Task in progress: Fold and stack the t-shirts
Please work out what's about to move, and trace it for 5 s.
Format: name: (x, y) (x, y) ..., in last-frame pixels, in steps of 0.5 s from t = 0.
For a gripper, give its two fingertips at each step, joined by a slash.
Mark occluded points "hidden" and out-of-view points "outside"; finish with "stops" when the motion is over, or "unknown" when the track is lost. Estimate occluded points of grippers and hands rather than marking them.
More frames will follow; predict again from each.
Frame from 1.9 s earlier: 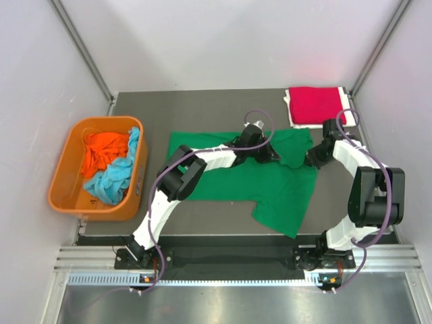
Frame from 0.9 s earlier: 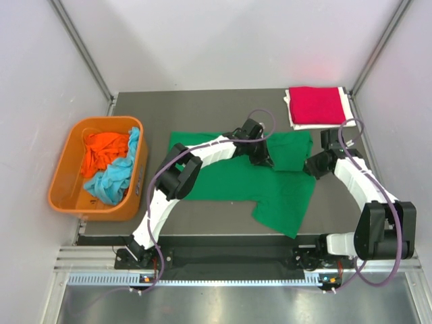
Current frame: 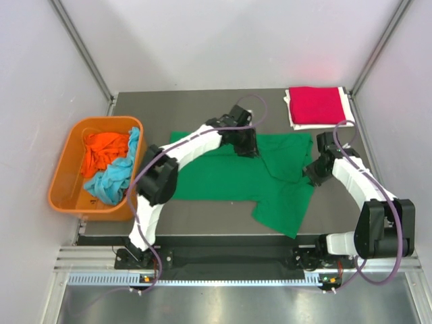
green t-shirt: (246, 173) (246, 173) (246, 173) (244, 171) (242, 170) (242, 169) (242, 169) (242, 169) (242, 169) (243, 162) (242, 160)
robot's left gripper: (254, 157)/(259, 156) (201, 153)/(208, 151) (191, 159)/(198, 158) (182, 157)/(188, 155) (170, 162)/(175, 157) (171, 194)/(173, 189) (172, 198)/(173, 193) (175, 199)/(176, 194) (175, 195)/(175, 195) (176, 173)/(176, 173) (176, 165)/(176, 165)
robot's right gripper: (305, 178)/(309, 183) (292, 219)/(296, 224) (291, 231)/(295, 237) (291, 233)/(291, 233) (292, 203)/(292, 203) (289, 196)/(289, 196) (288, 196)/(288, 196) (288, 196)/(288, 196) (292, 195)/(292, 195) (307, 176)/(307, 176) (310, 162)/(310, 162)

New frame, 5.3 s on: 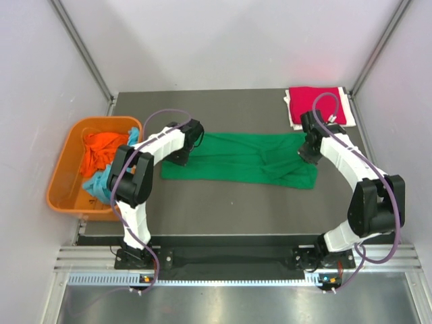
robot's left gripper: (178, 163)/(178, 163) (181, 163)/(181, 163) (182, 164)/(182, 164) (183, 163)/(183, 163) (183, 161)/(183, 161) (182, 159)/(182, 159) (183, 162)/(183, 162) (182, 157)/(184, 148) (182, 156)/(187, 151) (191, 168)/(198, 165) (186, 174)/(193, 171)
robot's right gripper: (307, 161)/(307, 161) (309, 159)/(309, 159) (312, 159)/(312, 159) (314, 152)/(314, 152) (314, 152)/(314, 152) (314, 149)/(314, 149) (303, 138)/(303, 138) (301, 135)/(305, 136) (316, 168)/(323, 172) (312, 179)/(317, 184) (316, 184)/(316, 184)

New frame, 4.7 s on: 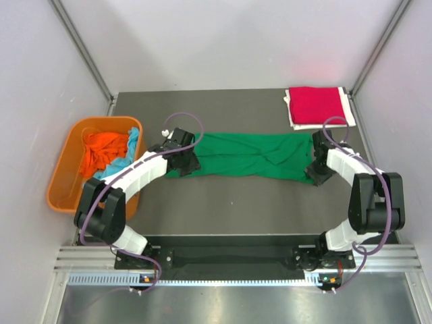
green t-shirt: (241, 155) (250, 159) (256, 162) (259, 164) (262, 168) stops
robot's left gripper: (191, 172)/(199, 169) (182, 178)/(190, 175) (184, 183)/(192, 181) (187, 180)/(187, 180) (185, 180)/(186, 180) (185, 177)/(191, 175) (192, 166)/(197, 164) (188, 167)/(194, 166) (187, 167)/(192, 165) stops
robot's right gripper: (311, 179)/(315, 184) (327, 187)/(327, 187) (335, 190)/(335, 190) (338, 192)/(338, 192) (340, 200)/(340, 200) (339, 192)/(343, 195) (321, 171)/(325, 175) (300, 171)/(305, 177) (295, 172)/(300, 178) (287, 156)/(292, 161) (286, 154)/(292, 158)

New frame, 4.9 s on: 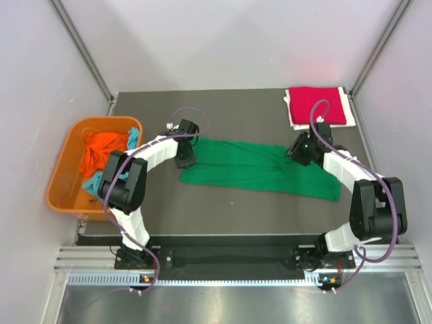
green t-shirt: (262, 168) (261, 168) (261, 168) (259, 168) (257, 169) (251, 172) (247, 174) (245, 173) (241, 171) (236, 167) (230, 163)
robot's left gripper: (185, 167)/(190, 165) (186, 160)/(191, 158) (193, 156)/(199, 155) (189, 160)/(193, 159) (179, 167)/(183, 167) (172, 176)/(176, 175) (163, 187)/(167, 186) (162, 170)/(168, 168) (183, 174)/(190, 173) (177, 187)/(183, 185) (179, 197)/(185, 194)
robot's right gripper: (286, 154)/(292, 158) (273, 145)/(278, 148) (279, 143)/(283, 145) (302, 153)/(305, 155) (315, 162)/(320, 166) (312, 160)/(318, 167) (302, 159)/(307, 166) (297, 154)/(303, 160) (286, 140)/(292, 145) (266, 128)/(272, 132) (253, 113)/(259, 117)

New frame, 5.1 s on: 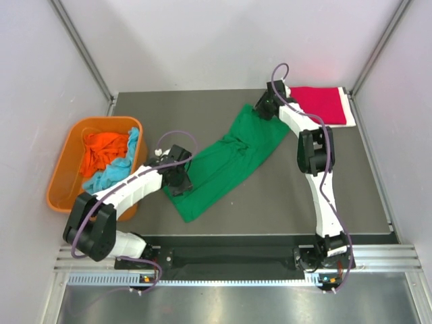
green t-shirt: (229, 162) (229, 161) (229, 161) (229, 161) (229, 161) (229, 157) (230, 151) stops
robot's left gripper: (182, 194)/(189, 191) (190, 201)/(198, 199) (191, 206)/(198, 204) (195, 211)/(202, 208) (188, 214)/(195, 212) (187, 189)/(196, 187) (185, 170)/(193, 169) (186, 139)/(194, 136) (178, 136)/(185, 133) (178, 144)/(185, 141) (175, 151)/(183, 149)
robot's right gripper: (253, 111)/(258, 116) (248, 102)/(254, 106) (261, 90)/(271, 96) (277, 127)/(285, 133) (278, 128)/(284, 133) (278, 124)/(278, 124) (268, 97)/(272, 100) (268, 120)/(276, 128) (237, 202)/(246, 208) (224, 206)/(232, 212) (226, 211)/(227, 211)

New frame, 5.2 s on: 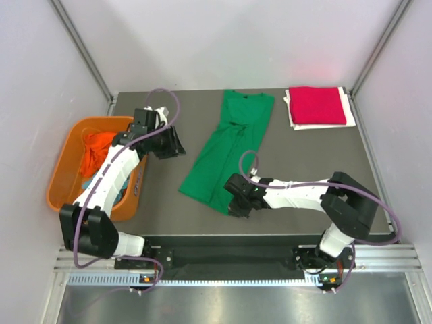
green t-shirt: (231, 153) (238, 161) (242, 165) stops
robot's left gripper: (178, 155)/(186, 153) (195, 200)/(204, 200) (201, 219)/(210, 218) (208, 225)/(211, 225) (204, 224)/(210, 223) (207, 225)/(208, 224) (209, 226)/(209, 226) (203, 222)/(210, 221) (208, 221)/(208, 221) (203, 224)/(206, 223) (206, 222)/(210, 221)
robot's right gripper: (230, 212)/(230, 212) (260, 227)/(260, 227) (269, 229)/(269, 229) (271, 228)/(275, 228) (249, 213)/(253, 214) (243, 217)/(247, 218) (245, 223)/(245, 223) (245, 223)/(250, 224) (246, 215)/(250, 215) stops

